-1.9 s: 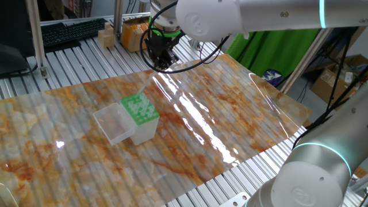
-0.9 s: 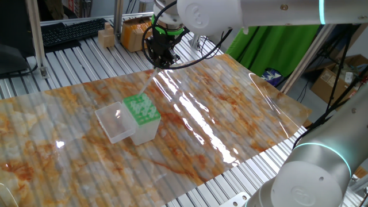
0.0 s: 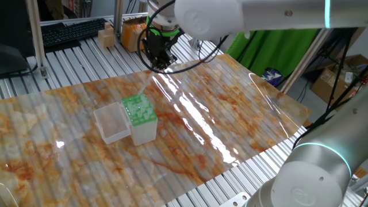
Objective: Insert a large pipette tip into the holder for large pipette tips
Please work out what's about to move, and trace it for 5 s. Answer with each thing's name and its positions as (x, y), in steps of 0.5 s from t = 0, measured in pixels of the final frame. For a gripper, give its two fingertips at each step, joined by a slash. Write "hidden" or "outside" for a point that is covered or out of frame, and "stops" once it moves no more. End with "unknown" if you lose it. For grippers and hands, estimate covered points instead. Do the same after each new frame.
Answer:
large clear pipette tip: (146, 83) (147, 84) (147, 85) (147, 85) (147, 86) (144, 94) (141, 101) (139, 107) stops

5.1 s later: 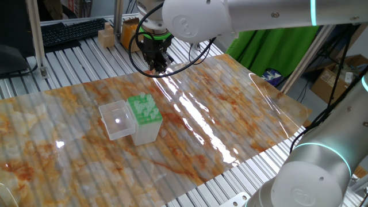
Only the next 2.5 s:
gripper: (153, 70)/(156, 72) (156, 70)/(156, 70) (158, 69)/(158, 69) (164, 66)/(164, 66) (171, 65)/(171, 65) (179, 66)/(179, 66)

